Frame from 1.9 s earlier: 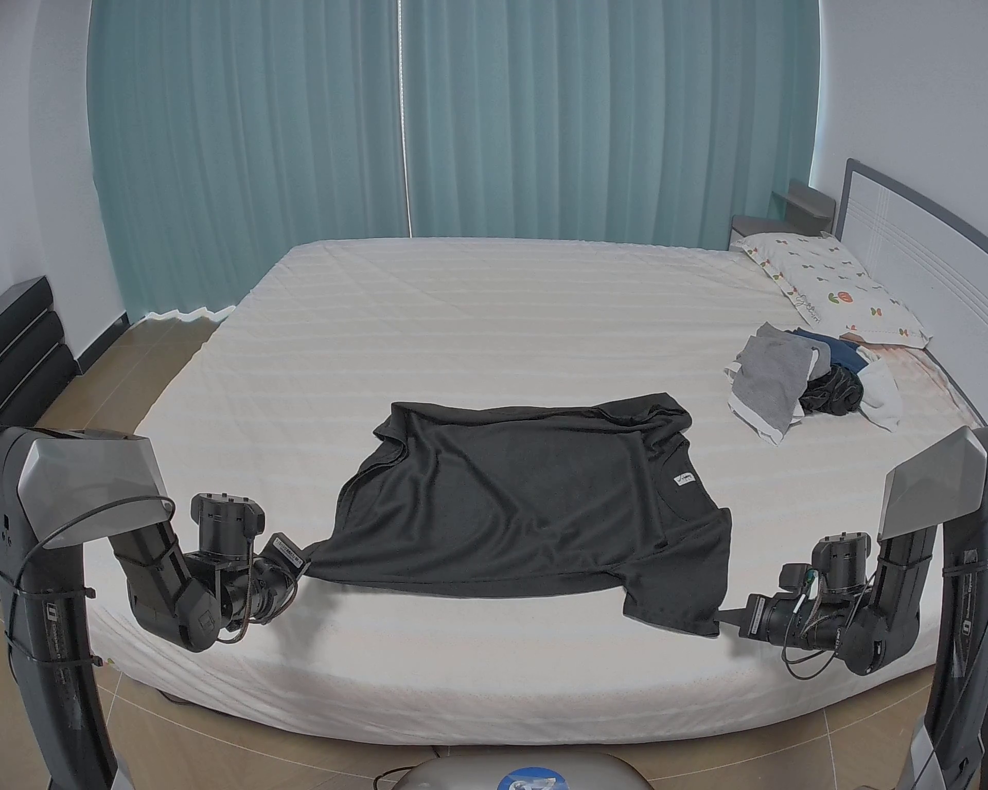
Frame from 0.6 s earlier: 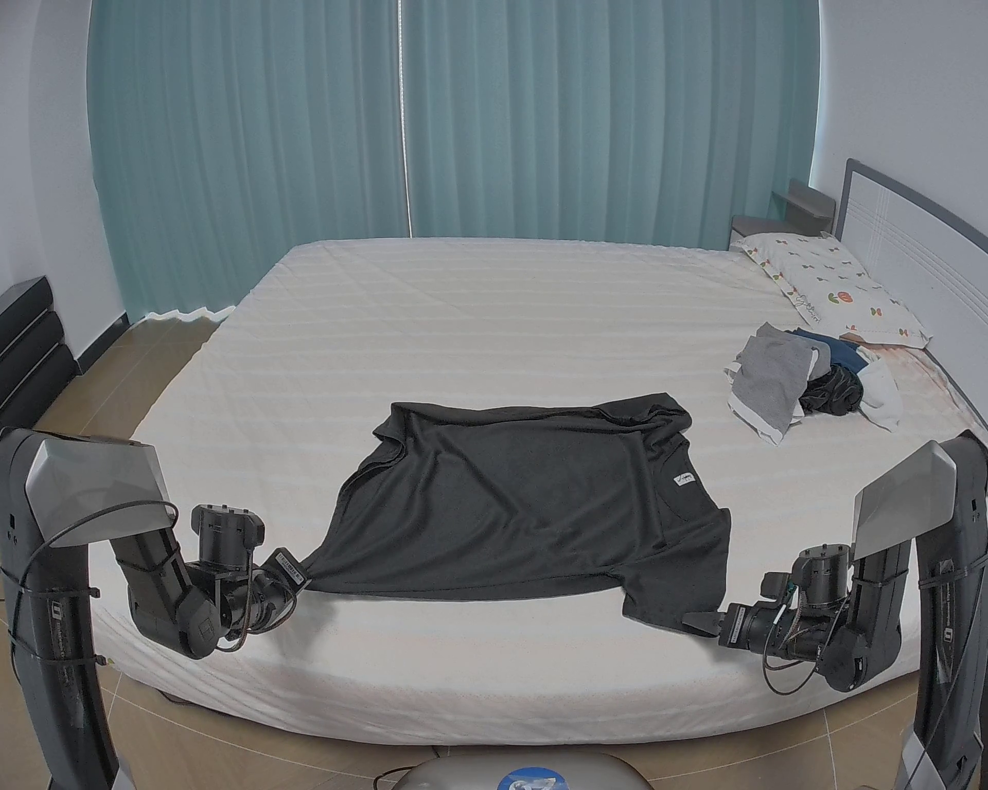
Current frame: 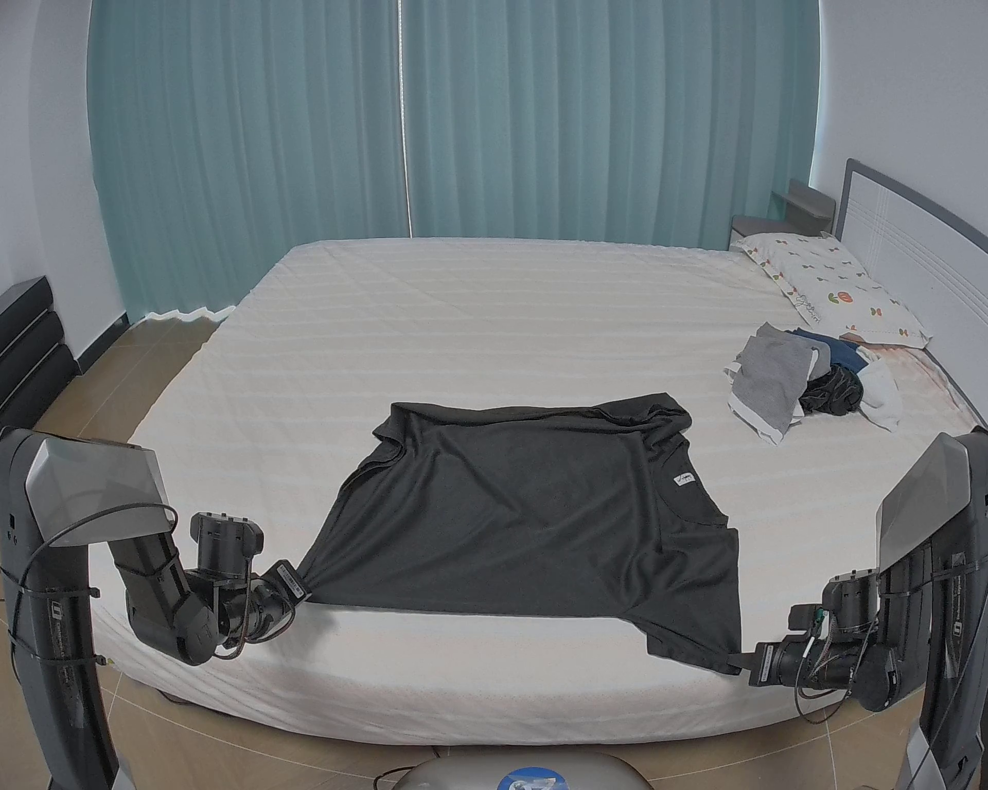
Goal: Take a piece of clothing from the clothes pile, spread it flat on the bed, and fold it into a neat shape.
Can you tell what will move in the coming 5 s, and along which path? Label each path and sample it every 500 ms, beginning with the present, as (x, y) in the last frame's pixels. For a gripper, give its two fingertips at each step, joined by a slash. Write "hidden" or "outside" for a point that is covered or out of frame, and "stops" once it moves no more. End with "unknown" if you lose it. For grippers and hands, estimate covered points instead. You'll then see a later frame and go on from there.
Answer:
black T-shirt: (533, 517) (531, 532) (529, 543) stops
robot's left gripper: (296, 592)/(299, 589) (294, 640)/(297, 639) (290, 668)/(294, 667) (290, 657)/(293, 656) (261, 662)/(322, 639) (272, 634)/(321, 595) (277, 611)/(316, 562) stops
robot's right gripper: (733, 654)/(735, 654) (744, 664)/(746, 664) (753, 680)/(756, 679) (748, 685)/(753, 683) (733, 657)/(778, 655) (735, 580)/(773, 596) (745, 590)/(748, 591) (758, 598)/(760, 599) (757, 579)/(770, 585) (724, 515)/(757, 537) (706, 518)/(740, 540)

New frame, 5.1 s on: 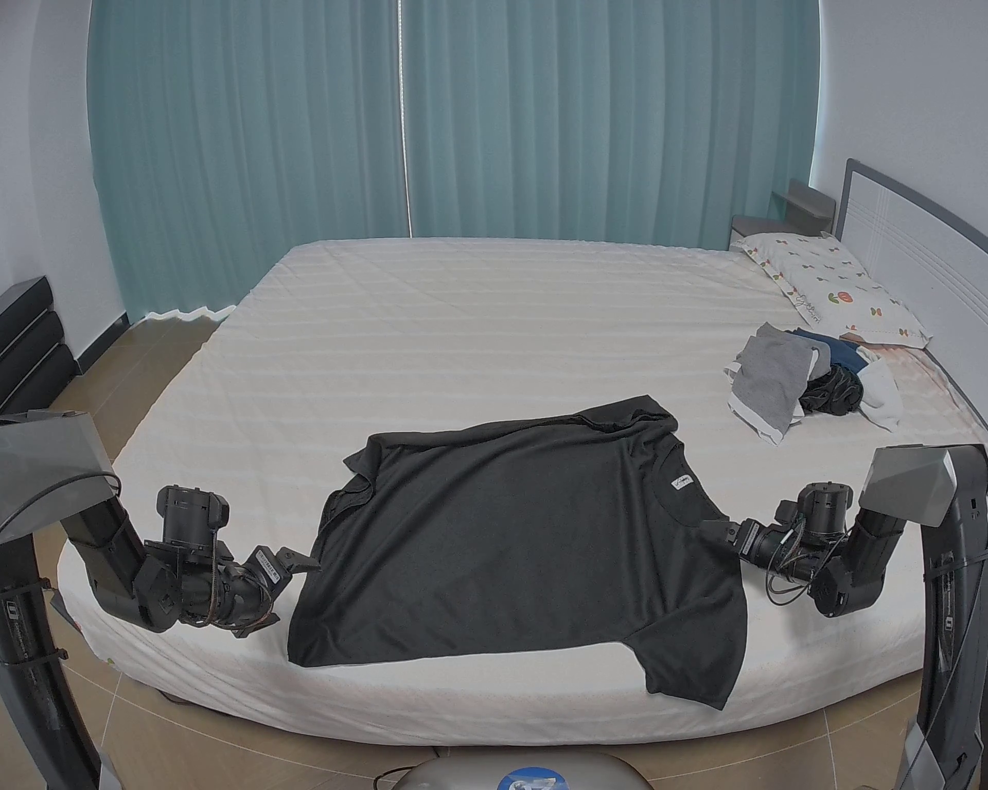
black T-shirt: (526, 543) (526, 543) (529, 542) (531, 542) (533, 542) (533, 542) (533, 542) (560, 542) (568, 564) (565, 577) (546, 579)
robot's right gripper: (705, 521)/(739, 541) (732, 534)/(734, 535) (748, 539)/(750, 540) (757, 546)/(759, 547) (759, 551)/(763, 553) (748, 522)/(781, 548) (771, 500)/(798, 533) stops

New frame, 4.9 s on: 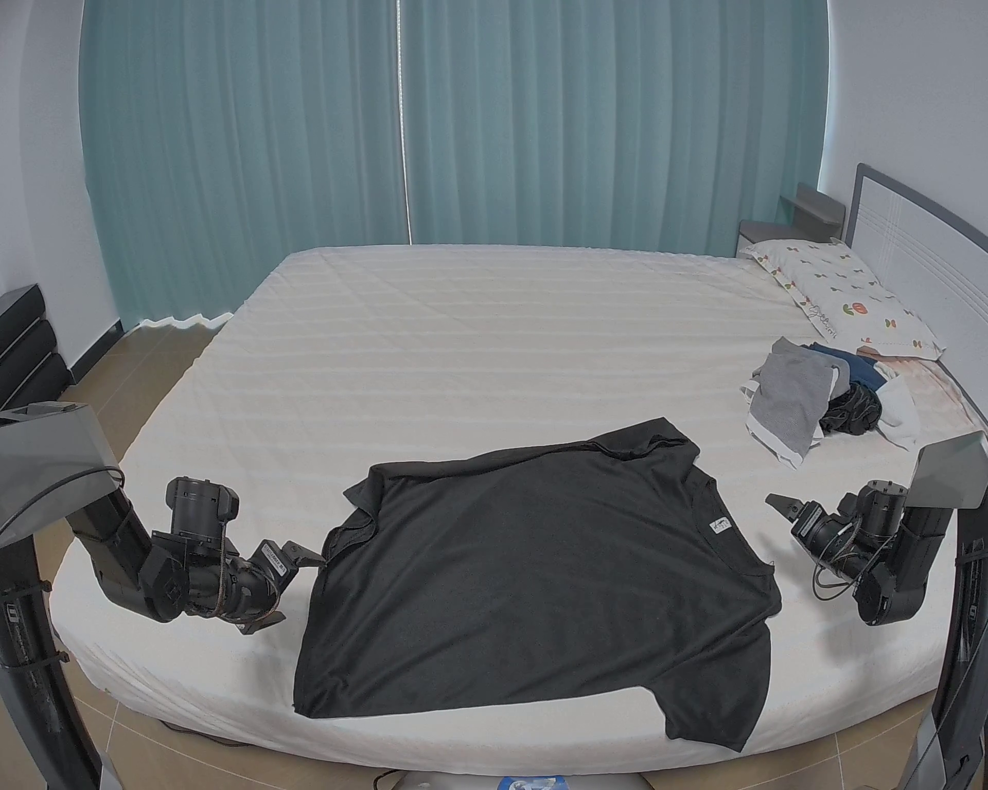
robot's left gripper: (282, 612)/(321, 561) (282, 569)/(315, 513) (302, 495)/(336, 443) (331, 498)/(366, 451) (341, 507)/(377, 462) (348, 491)/(358, 479) (340, 455)/(342, 453) (327, 433)/(328, 431) (325, 447)/(327, 445) (313, 465)/(337, 433) (309, 487)/(337, 439)

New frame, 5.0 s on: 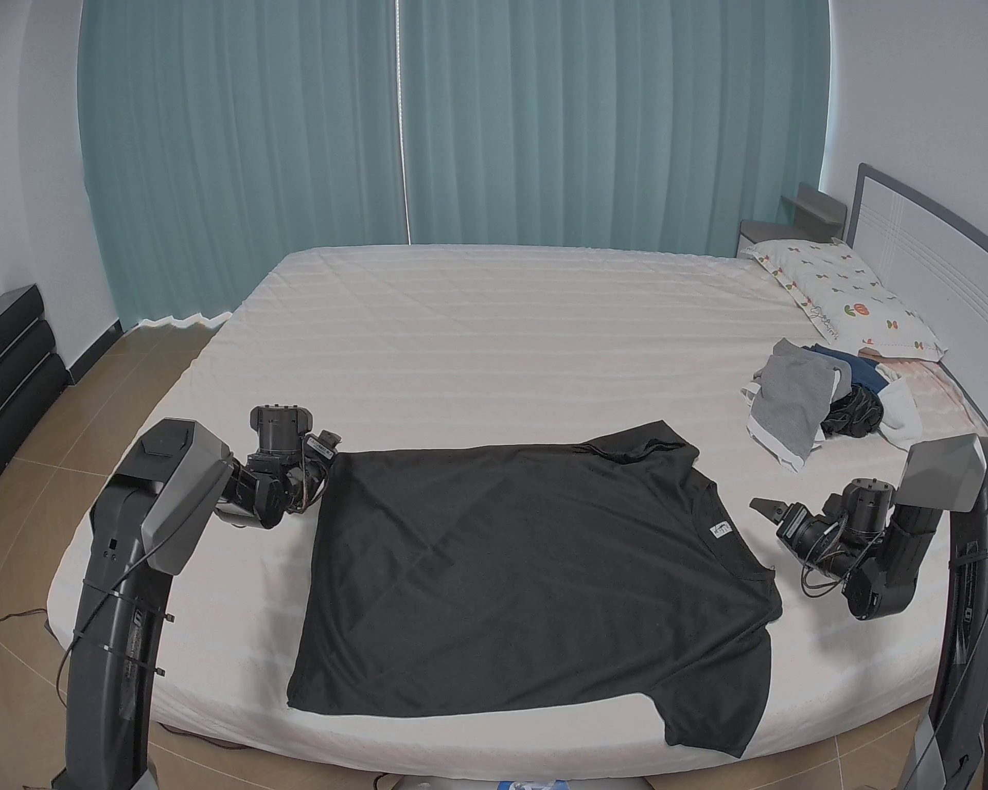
robot's right gripper: (756, 499)/(783, 531) (724, 458)/(759, 488) (700, 471)/(738, 495) (719, 480)/(721, 481) (731, 489)/(733, 491) (723, 492)/(754, 506) (713, 450)/(754, 471) (681, 428)/(723, 450) (680, 430)/(719, 455) (700, 448)/(740, 475) (730, 495)/(768, 523)

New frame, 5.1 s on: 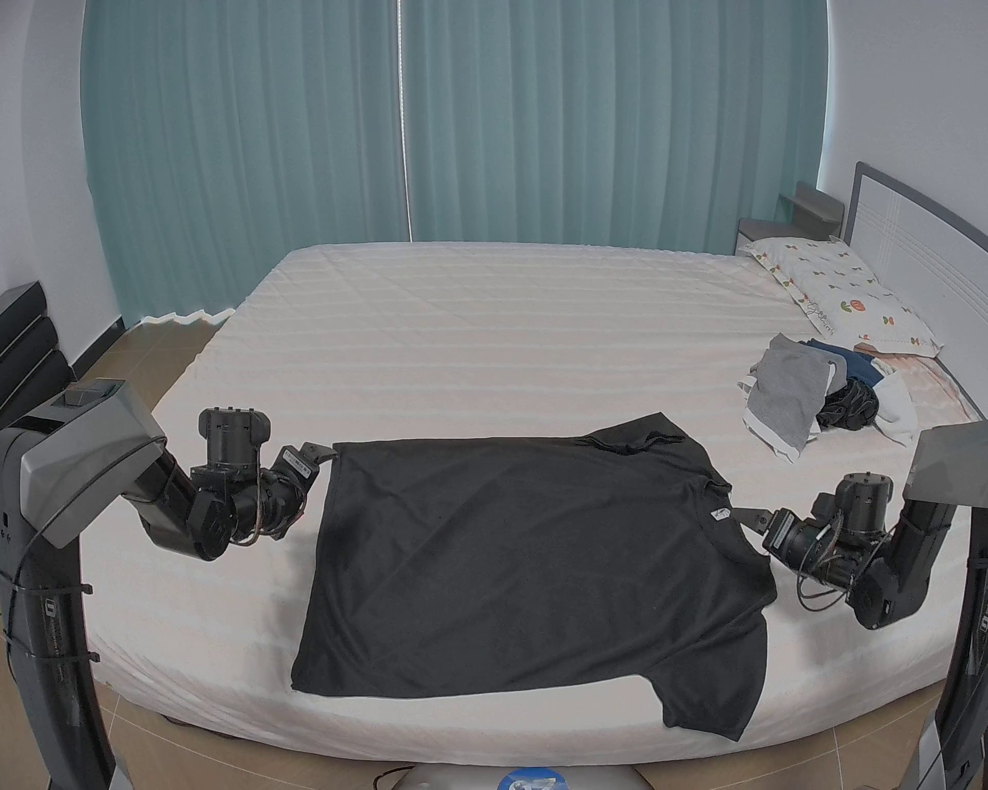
black T-shirt: (540, 563) (542, 549) (544, 536) (545, 525) stops
robot's left gripper: (302, 509)/(334, 455) (303, 585)/(346, 543) (301, 606)/(352, 582) (305, 622)/(358, 605) (318, 621)/(340, 614) (315, 617)/(318, 616) (312, 600)/(315, 598) (312, 593)/(315, 591) stops
robot's right gripper: (735, 509)/(770, 538) (758, 548)/(784, 584) (752, 564)/(779, 599) (747, 571)/(775, 605) (746, 572)/(774, 605) (739, 578)/(767, 609) (726, 582)/(758, 606) (723, 571)/(757, 588) (721, 604)/(758, 613) (710, 609)/(744, 617) (738, 612)/(740, 612)

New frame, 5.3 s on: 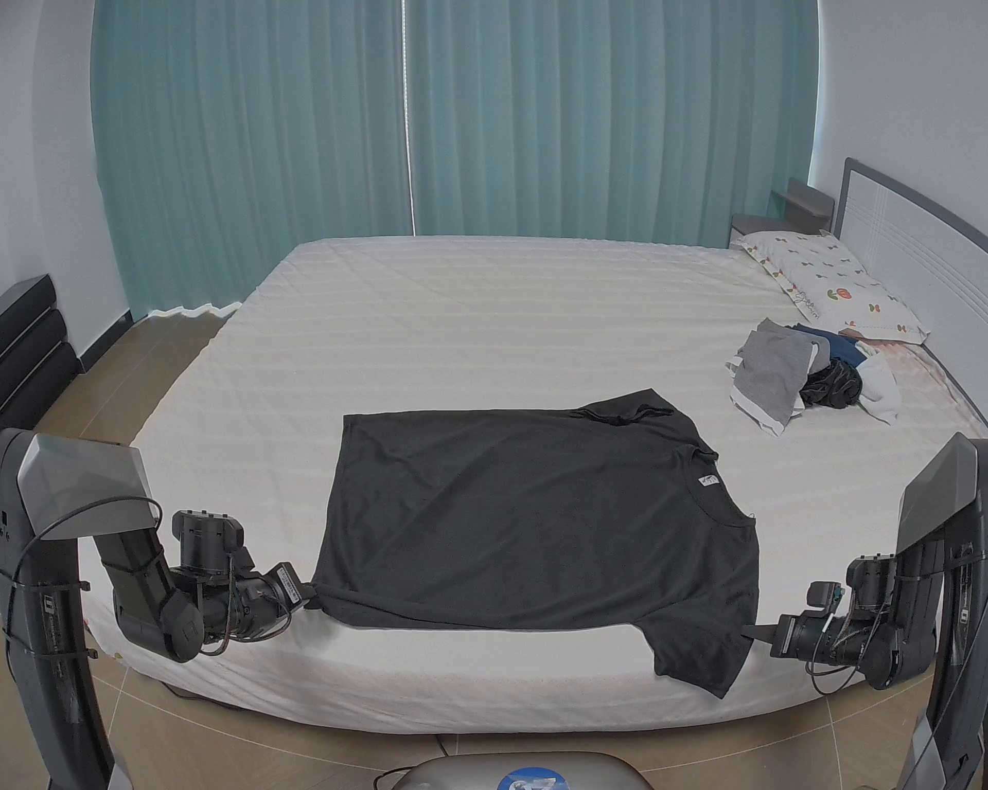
black T-shirt: (546, 522) (545, 524) (544, 527) (543, 531) (534, 548) (528, 559) (529, 542) (525, 529) (520, 522) stops
robot's left gripper: (310, 592)/(313, 590) (300, 590)/(303, 589) (285, 586)/(288, 585) (275, 601)/(279, 600) (262, 638)/(266, 638) (259, 660)/(263, 660) (252, 605)/(256, 604) (261, 552)/(264, 550) (269, 533)/(272, 531) (281, 530)/(284, 528) (291, 529)/(293, 527)
robot's right gripper: (745, 625)/(746, 626) (758, 630)/(760, 630) (760, 640)/(762, 640) (767, 647)/(768, 647) (771, 646)/(773, 646) (773, 645)/(775, 645) (774, 614)/(776, 613) (767, 566)/(768, 567) (760, 527)/(761, 528) (748, 517)/(750, 518) (740, 516)/(741, 518)

